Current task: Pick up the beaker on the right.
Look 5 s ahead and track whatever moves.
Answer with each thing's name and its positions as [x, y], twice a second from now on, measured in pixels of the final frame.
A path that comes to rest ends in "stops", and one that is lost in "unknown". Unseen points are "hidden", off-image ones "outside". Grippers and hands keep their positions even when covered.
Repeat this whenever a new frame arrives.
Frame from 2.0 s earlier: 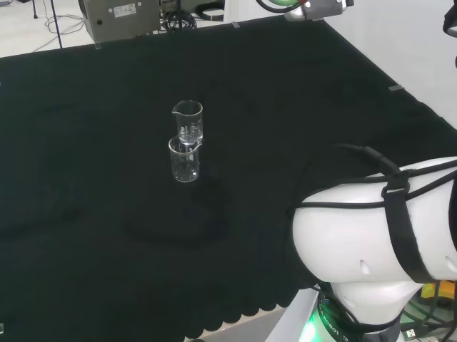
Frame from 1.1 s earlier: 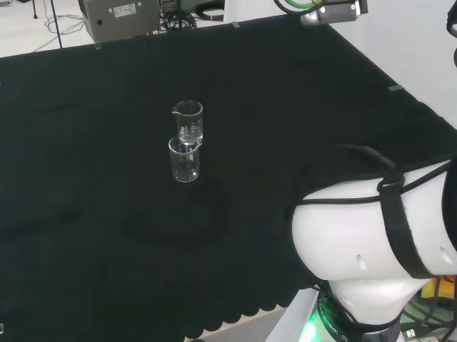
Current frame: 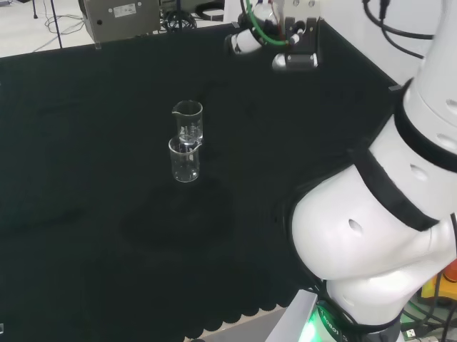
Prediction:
robot's hand: [237, 35] [230, 49] [206, 81] [202, 88] [194, 93] [181, 102] [184, 94] [190, 93] [201, 101] [202, 105] [196, 105]

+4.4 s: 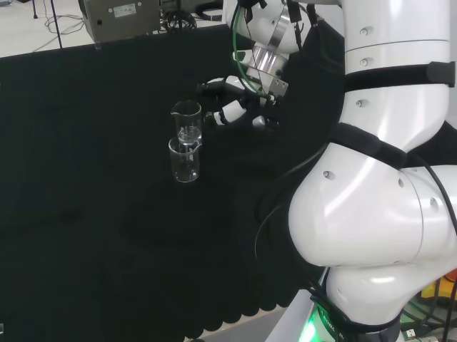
robot's hand: [202, 104] [198, 105] [190, 108] [183, 111] [180, 111] [183, 113] [185, 115] [178, 115] [178, 116] [180, 118] [181, 118]

